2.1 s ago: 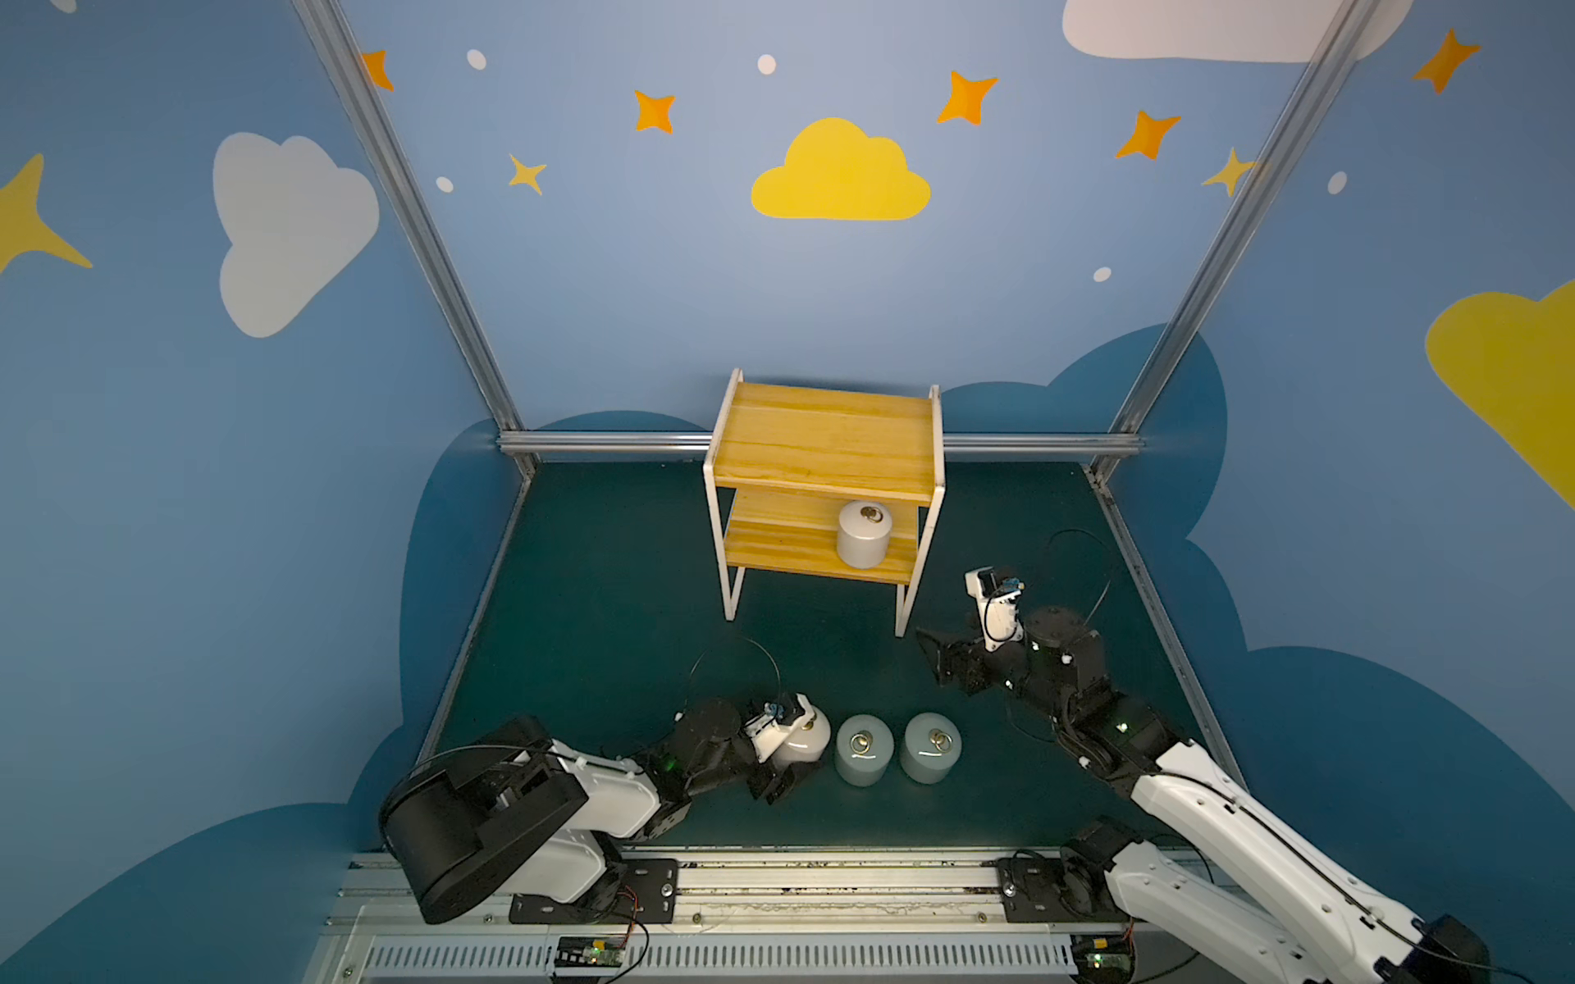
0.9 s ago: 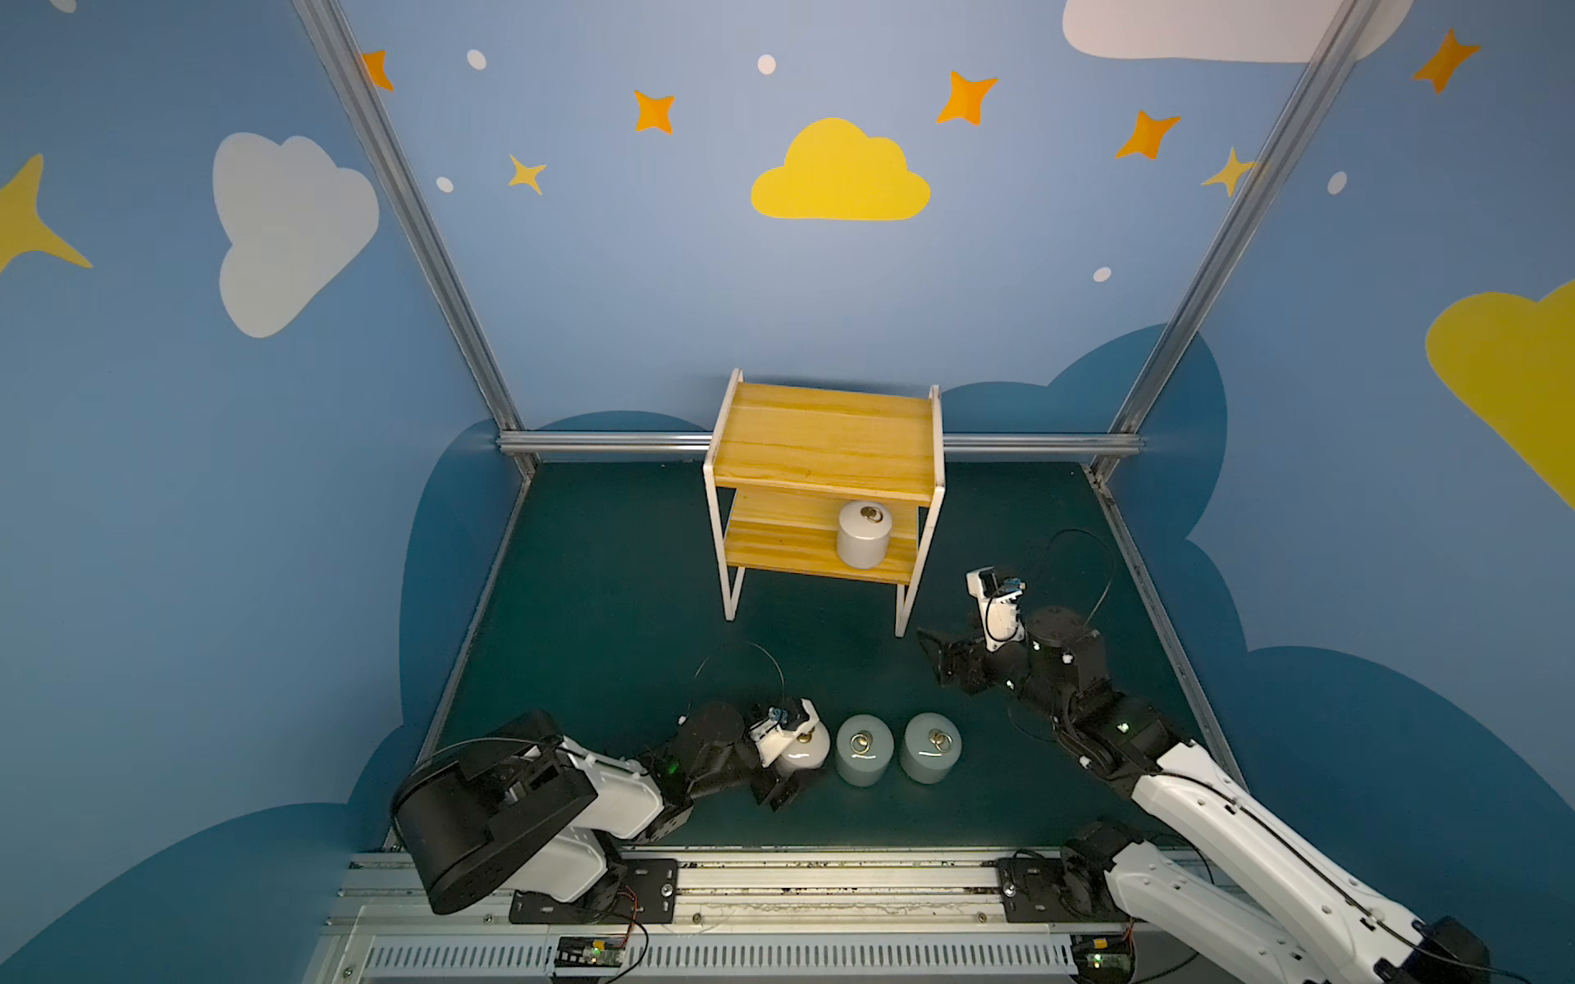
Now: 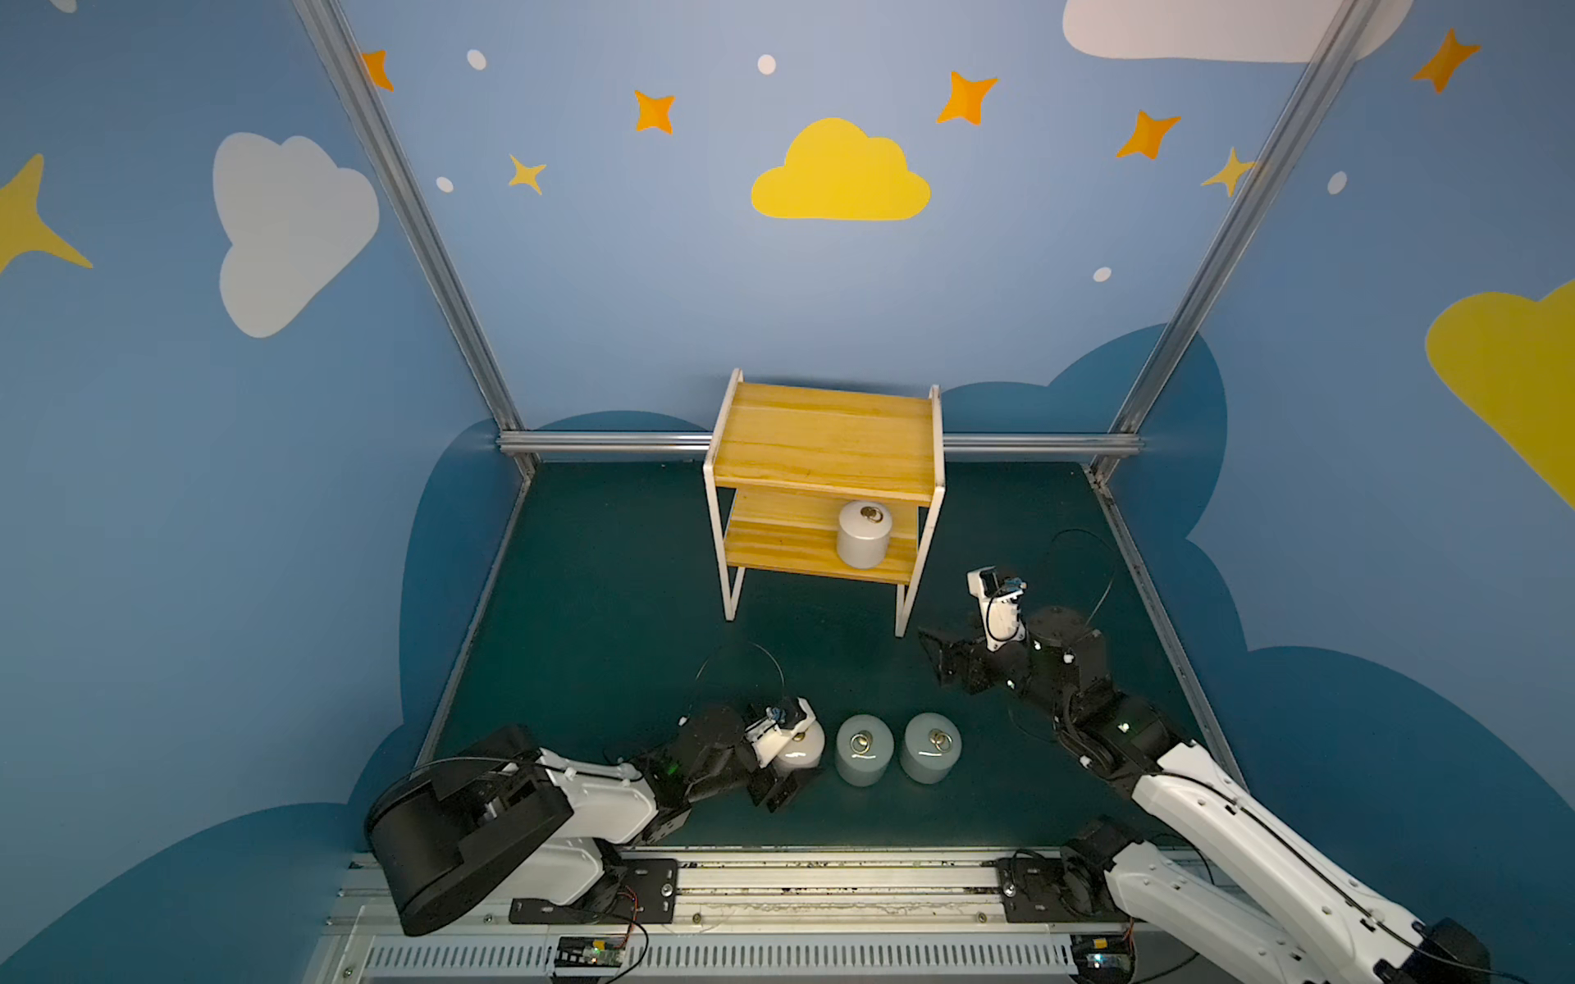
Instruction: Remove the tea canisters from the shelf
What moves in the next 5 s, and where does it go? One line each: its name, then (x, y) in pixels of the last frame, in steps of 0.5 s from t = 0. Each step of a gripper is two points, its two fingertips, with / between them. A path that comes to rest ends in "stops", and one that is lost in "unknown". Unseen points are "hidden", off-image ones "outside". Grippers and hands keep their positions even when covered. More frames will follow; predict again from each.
left gripper: (783, 718)/(812, 775) (775, 721)/(810, 777) (773, 719)/(810, 777) (769, 708)/(812, 773) (766, 682)/(814, 747) (780, 628)/(831, 687) (799, 568)/(852, 621) (811, 542)/(865, 591) (821, 526)/(876, 570) (829, 516)/(887, 555) (835, 512)/(896, 548)

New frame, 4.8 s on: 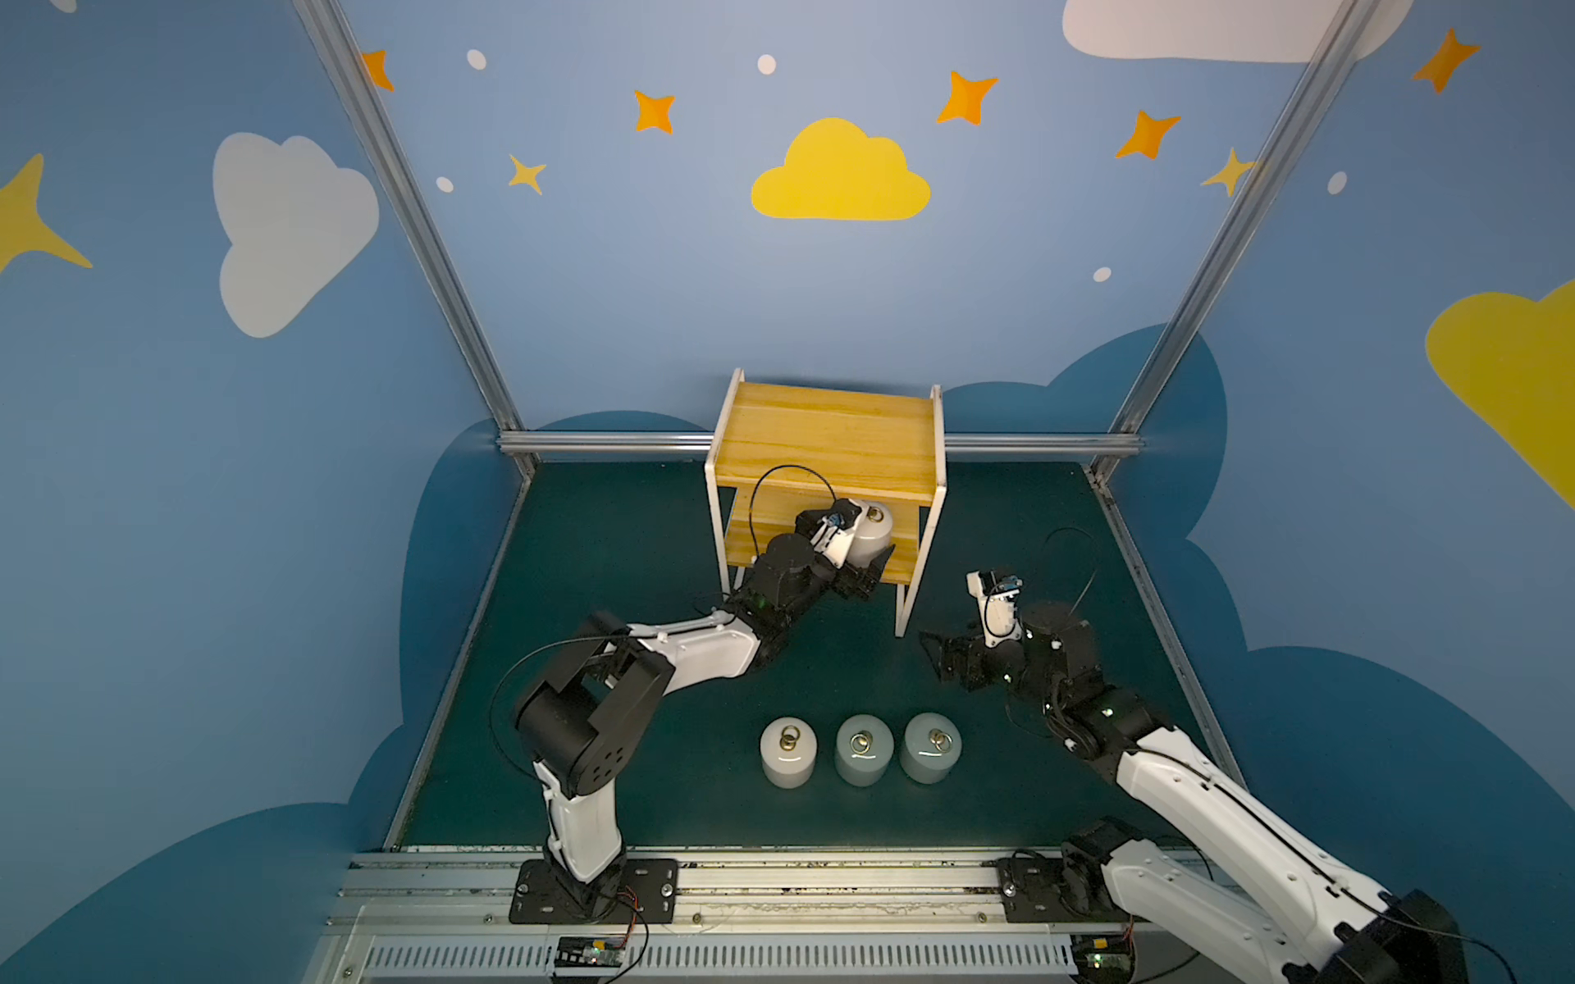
white tea canister: (866, 534) (866, 534) (868, 532) (856, 548) (813, 611) (766, 667) (741, 680) (729, 701) (727, 716) stops
left gripper: (832, 512)/(893, 551) (839, 512)/(901, 544) (844, 515)/(897, 542) (834, 531)/(884, 559) (790, 598)/(835, 632) (740, 657)/(788, 694) (714, 673)/(765, 709) (701, 693)/(756, 728) (695, 708)/(754, 741) (693, 718)/(756, 745) (692, 722)/(756, 746)

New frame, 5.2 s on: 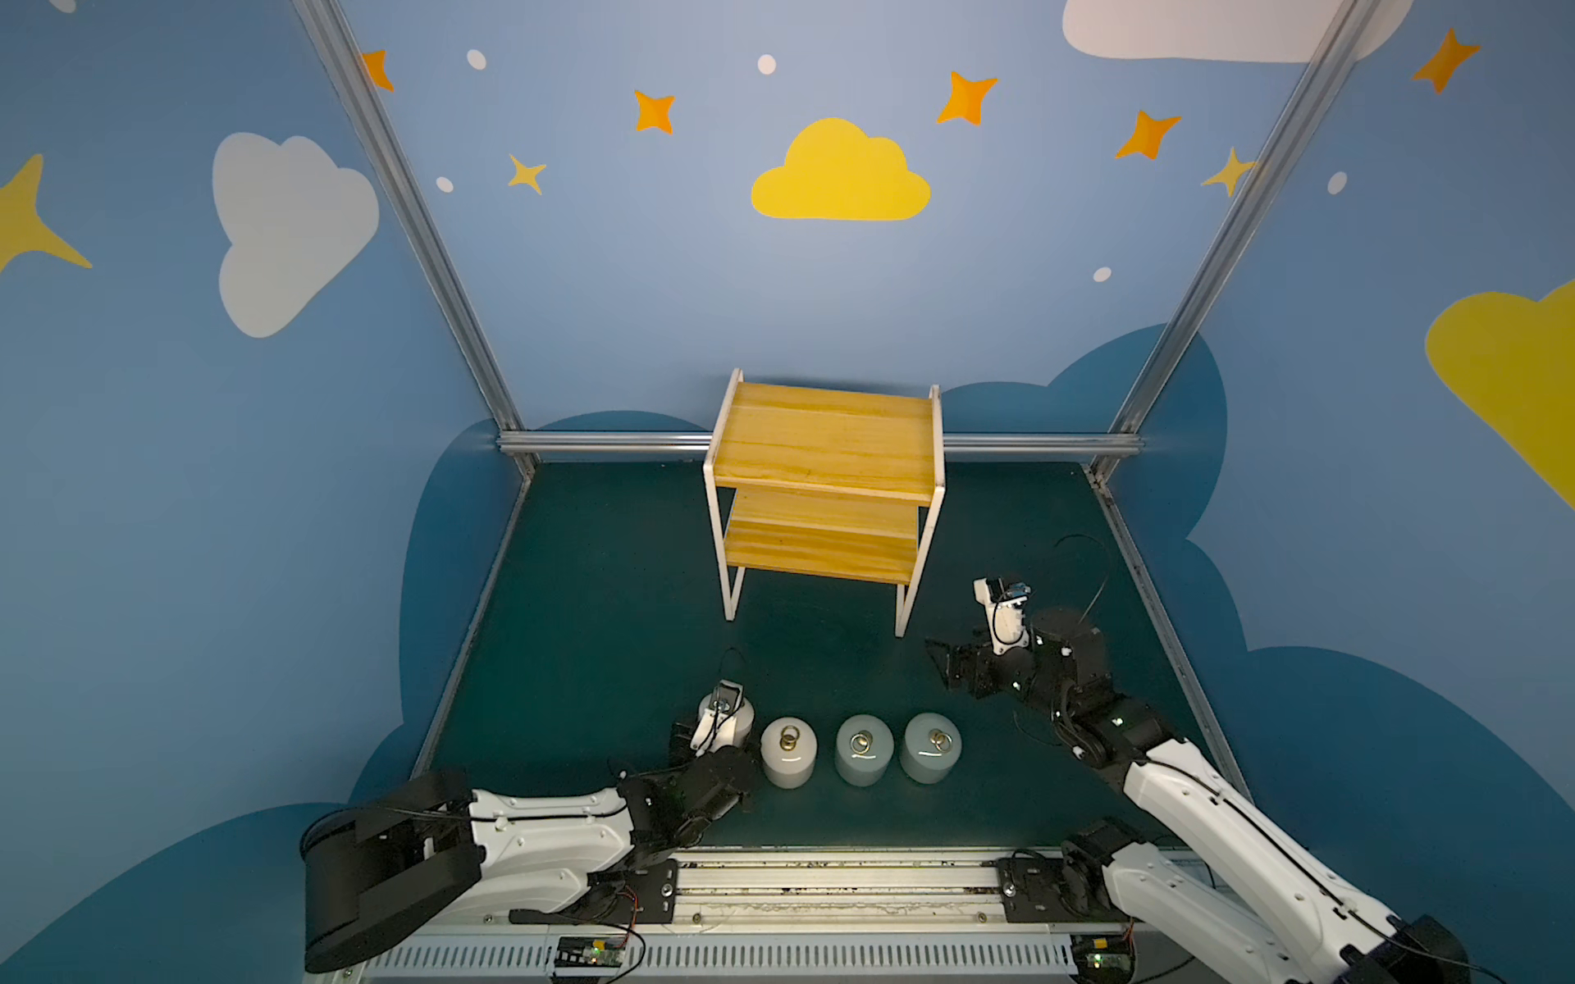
left gripper: (692, 723)/(756, 748) (688, 727)/(754, 750) (685, 731)/(752, 752) (683, 735)/(750, 754) (681, 740)/(748, 757) (677, 743)/(751, 760) (670, 738)/(752, 757) (666, 726)/(756, 746) (667, 693)/(757, 721) (666, 637)/(723, 655) (650, 613)/(677, 623)
right gripper: (925, 642)/(945, 676) (925, 642)/(945, 676) (927, 642)/(946, 676) (928, 642)/(948, 676) (928, 642)/(948, 676) (928, 642)/(948, 676) (929, 642)/(949, 676) (930, 642)/(950, 676) (935, 639)/(954, 674) (961, 626)/(970, 657) (996, 605)/(995, 635)

